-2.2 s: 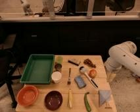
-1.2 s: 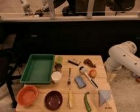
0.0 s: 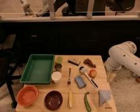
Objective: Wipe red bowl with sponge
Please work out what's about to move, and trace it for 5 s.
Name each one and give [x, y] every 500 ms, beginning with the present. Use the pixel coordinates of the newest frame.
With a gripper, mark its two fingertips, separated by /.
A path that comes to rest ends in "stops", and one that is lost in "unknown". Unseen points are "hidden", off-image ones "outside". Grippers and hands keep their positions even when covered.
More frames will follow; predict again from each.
robot's right gripper: [109, 81]/[105, 66] [108, 81]/[106, 65] [98, 81]/[99, 65] [89, 84]/[93, 69] [89, 84]/[93, 70] [86, 83]/[94, 71] [82, 84]/[92, 75] [78, 86]/[88, 76] [77, 87]/[86, 78] [77, 89]/[87, 80] [79, 91]/[89, 82]

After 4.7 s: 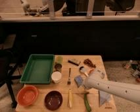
blue sponge: [80, 82] [80, 82] [80, 82] [80, 82] [80, 82] [80, 82] [79, 82] [79, 82] [75, 80] [71, 80] [69, 81]
robot's right gripper: [78, 90]/[88, 81] [80, 91]/[89, 82] [79, 90]/[89, 81] [78, 89]/[87, 80] [76, 88]/[85, 79] [77, 86]/[83, 80] [77, 86]/[83, 80] [77, 86]/[83, 80] [74, 84]/[79, 78] [71, 86]/[75, 78] [69, 86]/[73, 77]

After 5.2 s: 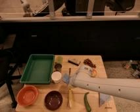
blue sponge: [68, 80] [64, 80] [54, 84] [46, 87] [45, 86] [36, 86] [29, 86] hidden [26, 93] [27, 94] [28, 94]
robot's right gripper: [69, 86]/[72, 77] [66, 86]/[69, 76] [57, 90]/[58, 79] [50, 93]/[51, 82] [50, 93]/[51, 82] [41, 91]/[41, 80] [33, 91]/[31, 80] [31, 93]/[28, 83] [31, 97]/[28, 87] [33, 98]/[30, 88] [33, 97]/[31, 88]

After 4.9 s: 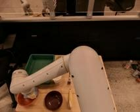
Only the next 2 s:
blue sponge: [28, 94] [26, 93] [24, 97] [26, 96] [28, 94]
robot's right gripper: [33, 98]/[31, 88] [32, 97]/[29, 87] [29, 100]/[26, 90] [33, 100]/[29, 90] [33, 96]/[30, 87]

